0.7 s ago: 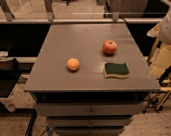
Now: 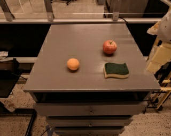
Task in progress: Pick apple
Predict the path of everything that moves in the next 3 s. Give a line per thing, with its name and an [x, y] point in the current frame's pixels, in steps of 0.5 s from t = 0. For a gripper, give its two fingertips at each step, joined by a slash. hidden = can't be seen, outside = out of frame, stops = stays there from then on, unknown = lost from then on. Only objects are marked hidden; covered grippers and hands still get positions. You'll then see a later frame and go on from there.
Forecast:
robot gripper: [146, 73]/[148, 32] [129, 59]/[139, 28] [117, 53]/[133, 31] [112, 53]/[127, 33] [108, 53]/[121, 35] [105, 51]/[115, 37] [104, 50]/[110, 41]

